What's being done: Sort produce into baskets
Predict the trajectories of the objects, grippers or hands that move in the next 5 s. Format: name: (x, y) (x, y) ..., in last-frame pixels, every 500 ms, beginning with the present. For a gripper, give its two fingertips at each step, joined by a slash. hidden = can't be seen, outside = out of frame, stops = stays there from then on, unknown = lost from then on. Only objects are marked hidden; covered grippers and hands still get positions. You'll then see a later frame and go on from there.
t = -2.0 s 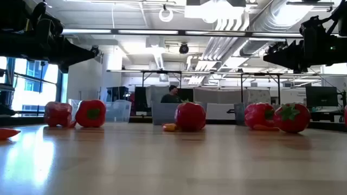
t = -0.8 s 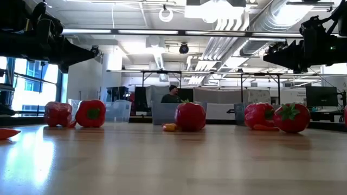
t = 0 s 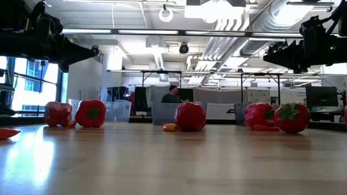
robot's left gripper: (94, 54)/(94, 54) (100, 71)/(100, 71) (121, 74)/(121, 74) (147, 80)/(147, 80) (165, 102)/(166, 100) (164, 117)/(166, 116) (163, 123)/(165, 123) (164, 123)/(164, 124) (164, 128)/(163, 129) (164, 127)/(164, 128) (158, 128)/(158, 128)

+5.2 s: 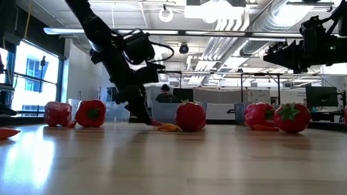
small red chili pepper: (157, 124) (163, 108) (175, 100) hidden hidden hidden hidden hidden hidden hidden hidden
robot's left gripper: (149, 122)/(149, 122) (157, 85)/(157, 85) (171, 93)/(171, 93) (171, 110)/(171, 110) (171, 108)/(172, 109) (179, 96)/(179, 97) (181, 97)/(181, 97) (157, 89)/(157, 89) (163, 104)/(161, 104) (165, 123)/(161, 125) (164, 128)/(162, 129)

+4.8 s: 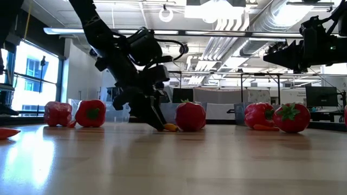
orange chili pepper: (169, 127) (160, 122) (162, 117) (169, 110) (173, 106) hidden hidden hidden hidden hidden hidden
robot's left gripper: (165, 128)/(161, 130) (158, 128)/(157, 128) (160, 89)/(160, 89) (172, 96)/(172, 96) (169, 108)/(169, 108) (168, 109)/(169, 109) (176, 103)/(176, 103) (171, 82)/(171, 82) (166, 80)/(166, 80) stops
robot's right gripper: (264, 59)/(264, 59) (264, 59)/(264, 59) (264, 59)/(264, 59) (264, 59)/(264, 59) (264, 59)/(264, 59) (264, 59)/(264, 59) (264, 59)/(264, 59) (264, 58)/(264, 58) (263, 58)/(263, 60) (272, 57)/(271, 64) (326, 76)/(327, 86)

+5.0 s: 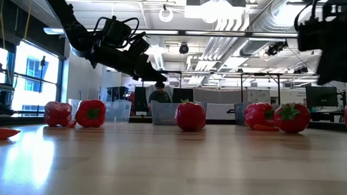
orange chili pepper: hidden hidden hidden hidden (346, 139) hidden hidden hidden (345, 136) (301, 109) (205, 87)
robot's left gripper: (166, 80)/(166, 80) (166, 80)/(166, 80) (166, 79)/(166, 79) (166, 79)/(166, 79) (166, 79)/(166, 79) (166, 79)/(166, 79) (164, 81)/(164, 81) (159, 85)/(159, 85) stops
robot's right gripper: (321, 75)/(321, 85) outside outside outside outside outside outside outside outside (295, 111)/(295, 111) (201, 85)/(201, 85)

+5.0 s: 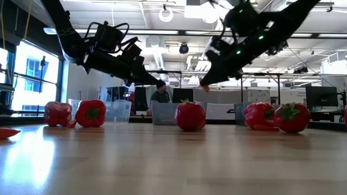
orange chili pepper: (205, 87) (184, 96) hidden hidden hidden hidden hidden hidden hidden hidden hidden
robot's left gripper: (159, 83)/(159, 83) (159, 83)/(159, 83) (159, 83)/(159, 83) (157, 88)/(157, 88) (156, 88)/(156, 88) (144, 75)/(144, 75) (121, 77)/(120, 76) (71, 105)/(64, 97) (26, 121)/(19, 111) (14, 130)/(1, 128) (23, 127)/(12, 123)
robot's right gripper: (201, 85)/(201, 85) (184, 98)/(184, 98) (182, 111)/(183, 111) (184, 111)/(186, 110) (184, 88)/(184, 88) (190, 80)/(190, 80) (188, 79)/(188, 79) (189, 81)/(189, 81) (189, 81)/(189, 81) (189, 81)/(189, 81) (190, 84)/(190, 84)

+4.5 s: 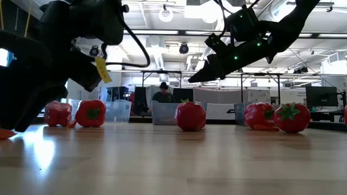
red chili pepper: (4, 134) (4, 134) (4, 134) (5, 134) (45, 129) (115, 117) (150, 108) (172, 104) hidden hidden hidden
robot's left gripper: (14, 130)/(1, 128) (23, 127)/(12, 123) (9, 128)/outside (1, 137)/outside (50, 132)/(50, 132) (148, 104)/(148, 104) (170, 85)/(170, 85) (174, 102)/(174, 102) (173, 102)/(174, 102) (178, 95)/(179, 95) (172, 73)/(172, 73)
robot's right gripper: (189, 81)/(189, 81) (190, 84)/(190, 84) (191, 85)/(191, 85) (190, 84)/(190, 84) (189, 83)/(189, 83) (192, 84)/(192, 84) (195, 86)/(195, 86) (196, 87)/(196, 87) (196, 87)/(196, 87) (203, 93)/(203, 93) (202, 88)/(202, 88)

